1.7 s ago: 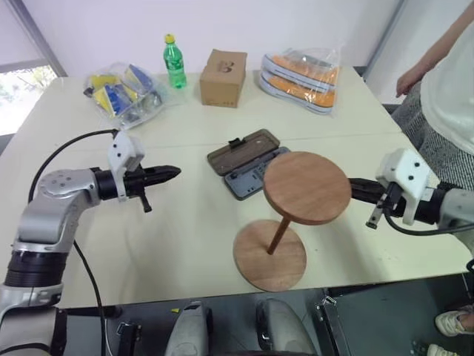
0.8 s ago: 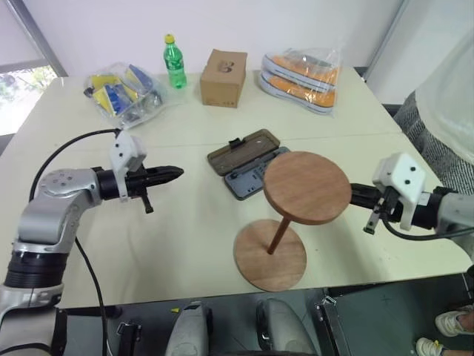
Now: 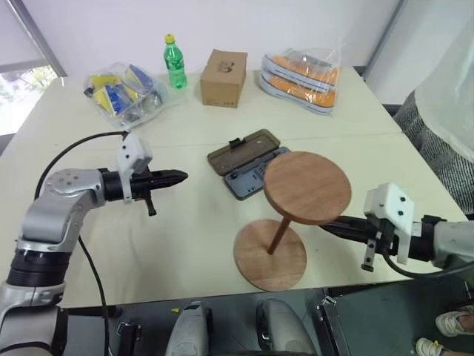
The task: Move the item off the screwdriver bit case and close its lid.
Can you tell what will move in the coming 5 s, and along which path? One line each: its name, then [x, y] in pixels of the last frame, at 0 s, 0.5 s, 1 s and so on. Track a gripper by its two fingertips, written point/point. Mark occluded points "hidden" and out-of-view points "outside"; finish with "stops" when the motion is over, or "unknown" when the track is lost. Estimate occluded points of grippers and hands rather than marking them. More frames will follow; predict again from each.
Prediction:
wooden stand with round top and base: [288, 220] [287, 219] [285, 218] [286, 215] [324, 172] [398, 118] [430, 127] [438, 130] stops
left gripper: [188, 176]/[188, 174] [190, 177]/[190, 176] [192, 178]/[192, 177] [192, 178]/[192, 177] [193, 178]/[193, 177] [194, 180]/[194, 178] [193, 182]/[193, 181] [195, 183]/[195, 182] [196, 180]/[196, 179] [194, 173]/[194, 172] [199, 164]/[198, 163]
right gripper: [317, 225]/[317, 222] [296, 230]/[302, 210] [276, 235]/[286, 198] [267, 229]/[276, 199] [308, 177]/[313, 169] [382, 124]/[393, 113] [412, 135]/[425, 122] [408, 144]/[432, 131] [361, 150]/[401, 133] [305, 143]/[336, 125] [289, 137]/[317, 119]

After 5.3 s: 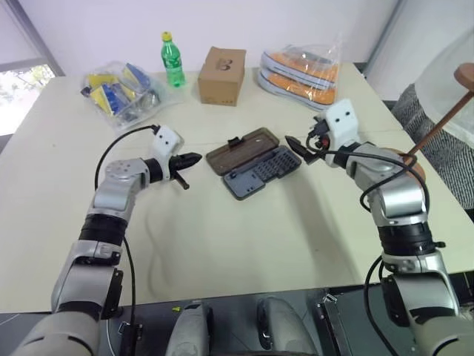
dark screwdriver bit case: [253, 163] [253, 163] [253, 163] [253, 163] [253, 163] [250, 157] [244, 146] stops
left gripper: [202, 156]/[201, 155] [209, 157]/[202, 150] [222, 151]/[205, 133] [224, 152]/[206, 133] [220, 156]/[205, 138] [213, 154]/[206, 146] [205, 162]/[204, 160] [202, 170]/[202, 167] [209, 152]/[206, 147] [213, 154]/[203, 141] [211, 151]/[201, 141]
right gripper: [285, 136]/[313, 117] [277, 160]/[303, 134] [278, 165]/[303, 137] [278, 164]/[305, 136] [279, 162]/[307, 135] [280, 160]/[309, 134] [282, 157]/[312, 134] [284, 156]/[314, 133] [283, 155]/[314, 133] stops

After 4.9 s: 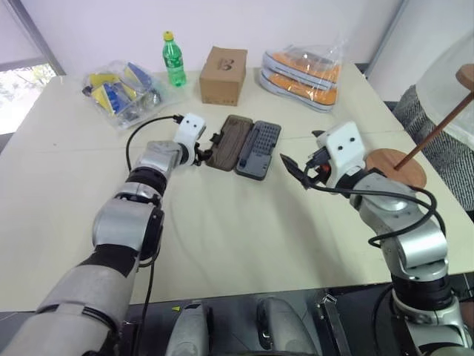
dark screwdriver bit case: [244, 147] [243, 146] [244, 146] [244, 147] [244, 147] [241, 149] [239, 155] [234, 171] [231, 189] [230, 195] [231, 200]
left gripper: [213, 152]/[201, 139] [204, 149]/[202, 145] [208, 152]/[198, 140] [211, 144]/[192, 127] [216, 152]/[199, 134] [209, 153]/[204, 147] [204, 154]/[203, 152] [199, 161]/[198, 159] [199, 168]/[198, 166] [200, 172]/[200, 169] [204, 175]/[204, 172]
right gripper: [280, 154]/[311, 132] [281, 153]/[313, 131] [283, 153]/[315, 131] [285, 152]/[319, 132] [285, 151]/[319, 132] [286, 152]/[320, 133] [286, 154]/[321, 134] [290, 154]/[324, 133] stops

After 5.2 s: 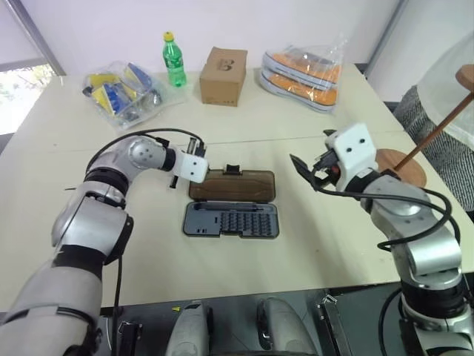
wooden stand with round top and base: [436, 129] [436, 129] [436, 129] [436, 129] [436, 129] [436, 129] [436, 129] [436, 129] [434, 128] [429, 126] [426, 125]
dark screwdriver bit case: [231, 203] [231, 205] [231, 205] [231, 205] [231, 205] [231, 205] [231, 205] [231, 205] [230, 204] [226, 201] [222, 196]
left gripper: [205, 176]/[205, 174] [206, 183]/[213, 156] [208, 160]/[196, 134] [196, 173]/[195, 171] [202, 207]/[202, 205] [204, 219]/[204, 217] stops
right gripper: [290, 154]/[323, 131] [288, 154]/[321, 131] [281, 162]/[310, 140] [270, 165]/[293, 141] [261, 173]/[280, 150] [260, 174]/[274, 149] [256, 180]/[267, 153] [252, 181]/[261, 159] [256, 178]/[261, 167] [258, 177]/[259, 172] [255, 167]/[255, 162]

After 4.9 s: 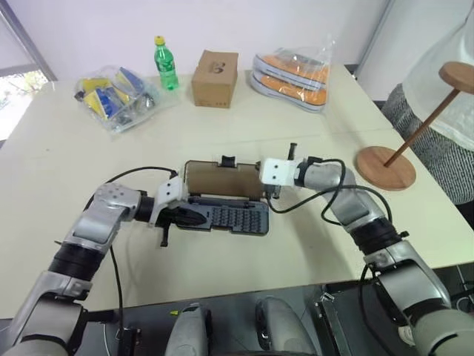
wooden stand with round top and base: [425, 125] [431, 127] [433, 128] stops
dark screwdriver bit case: [223, 197] [221, 191] [220, 194] [220, 197] [220, 199] [220, 199] [220, 199] [220, 199] [220, 202] [221, 202] [221, 217]
left gripper: [207, 221]/[207, 219] [210, 217]/[210, 215] [211, 215]/[211, 213] [213, 212]/[213, 210] [213, 200]/[213, 198] [201, 189]/[201, 187] [190, 177]/[189, 175] [190, 171]/[190, 169] [195, 178]/[194, 176] [196, 177]/[196, 174] [172, 200]/[171, 198]
right gripper: [256, 169]/[256, 164] [251, 157]/[251, 154] [252, 162]/[252, 159] [252, 167]/[252, 164] [252, 170]/[252, 167] [252, 170]/[252, 167] [252, 171]/[252, 168] [252, 171]/[252, 168] [251, 174]/[252, 168] [270, 179]/[282, 141] [297, 185]/[316, 150]

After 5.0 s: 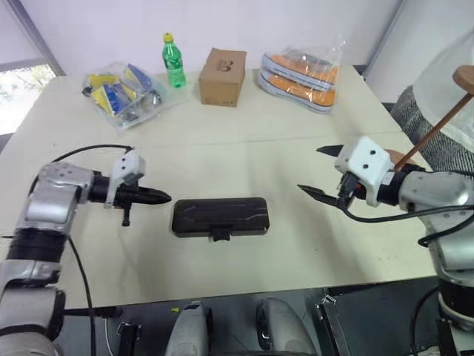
left gripper: [172, 200]/[171, 198] [192, 194]/[191, 192] [212, 188]/[212, 186] [222, 188]/[222, 186] [223, 196]/[223, 194] [224, 203]/[224, 201] [224, 202]/[224, 200] [224, 201]/[224, 199] [221, 201]/[221, 199] [219, 195]/[219, 193] [207, 175]/[207, 173]
right gripper: [297, 185]/[316, 150] [261, 204]/[272, 183] [224, 224]/[227, 216] [209, 234]/[209, 231] [211, 235]/[211, 232] [213, 237]/[213, 234] [213, 234]/[213, 231] [212, 232]/[213, 229] [211, 231]/[212, 229] [218, 227]/[218, 225] [243, 219]/[244, 216]

